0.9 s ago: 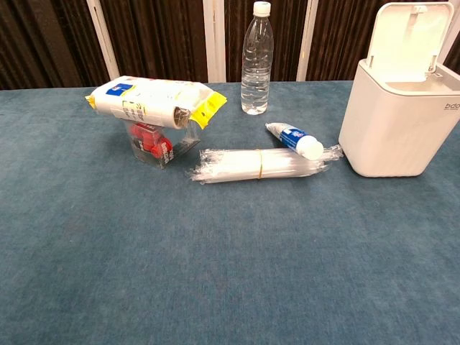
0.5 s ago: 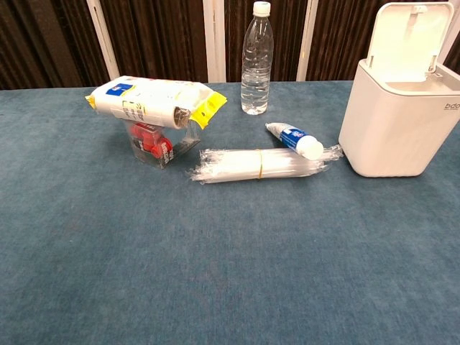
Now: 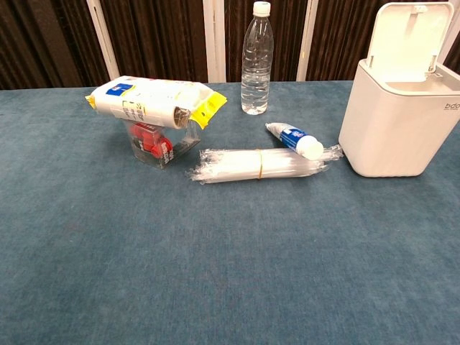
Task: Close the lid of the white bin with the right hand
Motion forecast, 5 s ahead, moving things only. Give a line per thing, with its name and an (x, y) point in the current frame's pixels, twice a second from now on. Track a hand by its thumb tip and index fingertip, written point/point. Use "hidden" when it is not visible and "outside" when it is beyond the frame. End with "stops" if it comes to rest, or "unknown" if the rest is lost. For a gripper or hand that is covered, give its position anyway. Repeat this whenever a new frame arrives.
white bin lid: (408, 42) (408, 42) (408, 42) (409, 42) (412, 42) (415, 46) (412, 63) (411, 73) stops
black five-fingered robot hand: outside outside outside (449, 7)/(424, 6) (442, 11)/(413, 18) (448, 17)/(416, 27) (450, 41)/(413, 56) (449, 64)/(408, 75) (444, 76)/(404, 84) (446, 77)/(405, 84) outside

